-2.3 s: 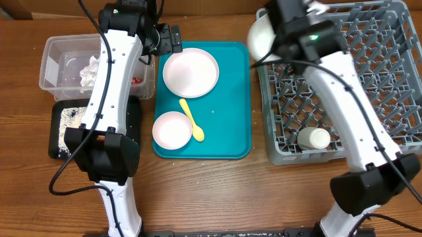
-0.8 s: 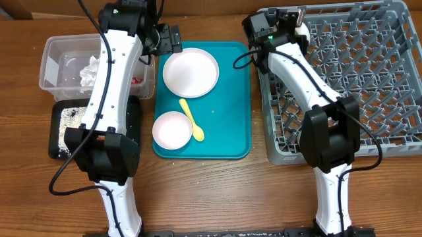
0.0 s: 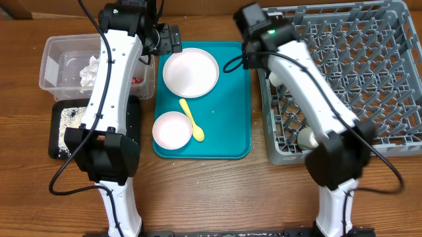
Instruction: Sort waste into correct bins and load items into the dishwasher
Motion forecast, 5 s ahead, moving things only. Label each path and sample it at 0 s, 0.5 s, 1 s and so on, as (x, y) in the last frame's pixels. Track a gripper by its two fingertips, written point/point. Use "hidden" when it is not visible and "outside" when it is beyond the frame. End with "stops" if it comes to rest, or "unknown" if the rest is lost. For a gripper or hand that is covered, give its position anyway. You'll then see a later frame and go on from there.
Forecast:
small pink bowl: (172, 130) (172, 130) (172, 130) (189, 125) (262, 97) (335, 69) (325, 75) (315, 80) (305, 86) (295, 96) (286, 105)
robot's right gripper: (254, 59)/(288, 57) (194, 115)/(213, 116) (191, 131)/(200, 132) (196, 134)/(196, 134) (295, 87)/(295, 87) (347, 77)/(347, 77) (317, 91)/(318, 91) (318, 85)/(319, 85) (314, 84)/(314, 84) (275, 102)/(298, 91) (197, 73)/(229, 72)

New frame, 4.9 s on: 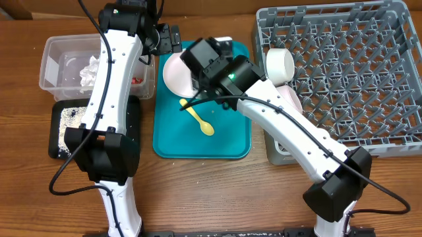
pink plate: (191, 72) (191, 72) (195, 70) (205, 65) (216, 56) (244, 38) (309, 22) (338, 13) (327, 38) (318, 51) (318, 54)
yellow spoon: (197, 118) (197, 118) (197, 120) (195, 124) stops
robot's right gripper: (203, 81)/(237, 77) (205, 83)/(223, 88) (218, 92)/(218, 92) (235, 71)/(235, 71) (245, 63)/(245, 63) (278, 41)/(278, 41) (356, 21)/(356, 21) (380, 9)/(380, 9) (360, 35)/(360, 35) (344, 39)/(356, 38) (300, 41)/(339, 39)

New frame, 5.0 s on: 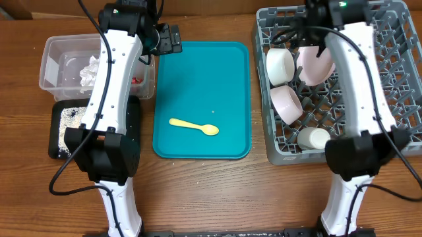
yellow spoon: (194, 126) (194, 126) (194, 126) (194, 126) (192, 126) (191, 127) (191, 127) (191, 127) (190, 126) (179, 116) (164, 105)
robot's right gripper: (300, 41)/(339, 39) (220, 95)/(245, 95) (213, 127)/(232, 129) (210, 134)/(221, 136) (214, 133)/(216, 134) (218, 133)/(218, 133) (200, 114)/(217, 112) (188, 125)/(206, 128) (188, 129)/(204, 135) (198, 116)/(204, 120) (200, 116)/(209, 118)

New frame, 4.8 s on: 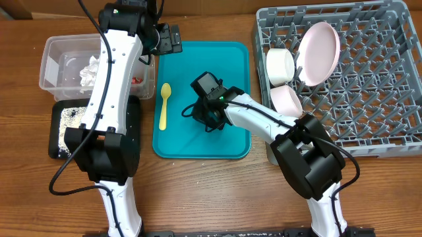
yellow spoon: (164, 105) (164, 105) (164, 105) (164, 105) (164, 105) (180, 111) (200, 122) (260, 110) (319, 99) (329, 101) (326, 106)
robot's left gripper: (143, 53)/(176, 46) (143, 53)/(176, 46) (143, 53)/(176, 46) (144, 50)/(176, 43) (100, 53)/(127, 32) stops
robot's right gripper: (202, 118)/(206, 120) (183, 98)/(202, 98) (163, 103)/(184, 98) (162, 101)/(182, 96) (163, 103)/(181, 99) (178, 105)/(187, 104) (203, 119)/(204, 119) (250, 73)/(250, 73) (344, 91)/(344, 91) (343, 60)/(361, 90) (367, 117)/(408, 140)

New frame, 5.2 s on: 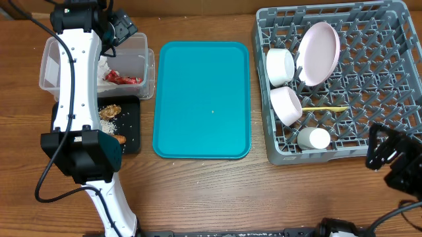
robot's left gripper: (101, 53)/(127, 32) (101, 53)/(127, 32) (101, 53)/(127, 32) (101, 53)/(127, 32) (101, 53)/(127, 32) (101, 53)/(127, 32) (101, 53)/(127, 32) outside/(158, 9) (112, 122)/(150, 125) (113, 140)/(148, 139) (113, 140)/(148, 139)
robot's right gripper: (373, 127)/(420, 144) (350, 117)/(395, 120) (317, 132)/(354, 130) (308, 133)/(342, 130) (308, 133)/(342, 131) stops

